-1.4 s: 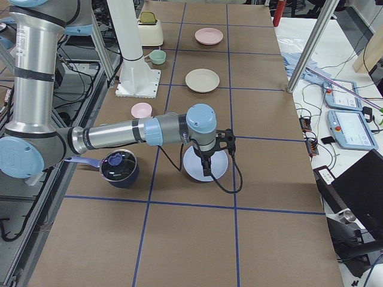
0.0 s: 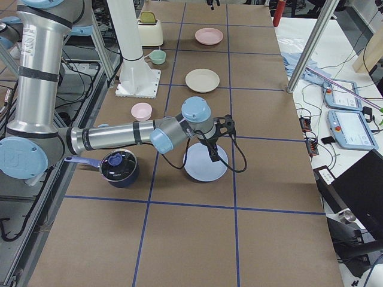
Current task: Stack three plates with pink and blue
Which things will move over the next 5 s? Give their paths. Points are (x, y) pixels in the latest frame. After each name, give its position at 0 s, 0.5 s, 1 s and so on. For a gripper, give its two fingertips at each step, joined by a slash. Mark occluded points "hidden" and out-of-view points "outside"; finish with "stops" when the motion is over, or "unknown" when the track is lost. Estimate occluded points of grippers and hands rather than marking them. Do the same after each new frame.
pink plate: (209, 36) (209, 36) (209, 36) (209, 36) (210, 38) (211, 41) (210, 53) (207, 63) (204, 73) (202, 80) (202, 80)
robot's left gripper: (218, 12)/(212, 16) (215, 24)/(211, 28) (213, 31)/(210, 35) (212, 34)/(211, 35) (211, 35)/(211, 35) (217, 35)/(216, 35) (211, 53)/(211, 54) (204, 68)/(204, 68) (207, 66)/(206, 67) (222, 44)/(217, 50) (226, 19)/(219, 25)
robot's right gripper: (212, 139)/(217, 158) (212, 140)/(216, 158) (212, 140)/(216, 158) (212, 140)/(216, 158) (212, 140)/(216, 158) (212, 140)/(216, 158) (211, 140)/(215, 158) (211, 140)/(215, 158) (211, 140)/(215, 158) (211, 140)/(213, 159) (208, 152)/(208, 169)

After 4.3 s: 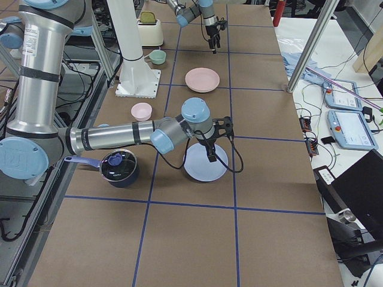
blue plate: (205, 162) (205, 162) (206, 162) (206, 162) (210, 152) (216, 135) (219, 117) (216, 98) (213, 78) (206, 74) (204, 76)
robot's left gripper: (217, 53)/(214, 58) (225, 27)/(219, 33) (225, 12)/(218, 19) stops
robot's right gripper: (211, 140)/(215, 158) (209, 146)/(210, 163) (205, 163)/(205, 180) (203, 172)/(203, 188) (203, 178)/(203, 184) (207, 168)/(207, 169) (226, 127)/(227, 128) (224, 90)/(224, 91) (209, 83)/(209, 84) (203, 85)/(203, 85) (203, 87)/(202, 91)

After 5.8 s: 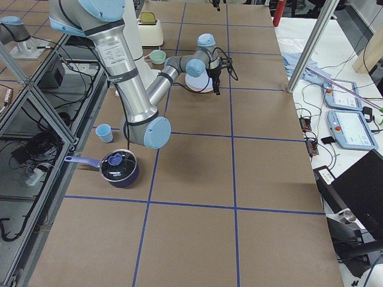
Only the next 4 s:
robot's left gripper: (224, 5)/(219, 12) outside/(218, 2) outside outside outside/(209, 0) outside/(207, 2) stops
robot's right gripper: (223, 86)/(224, 97) (234, 114)/(240, 127) (215, 165)/(221, 182) (198, 183)/(202, 202) stops

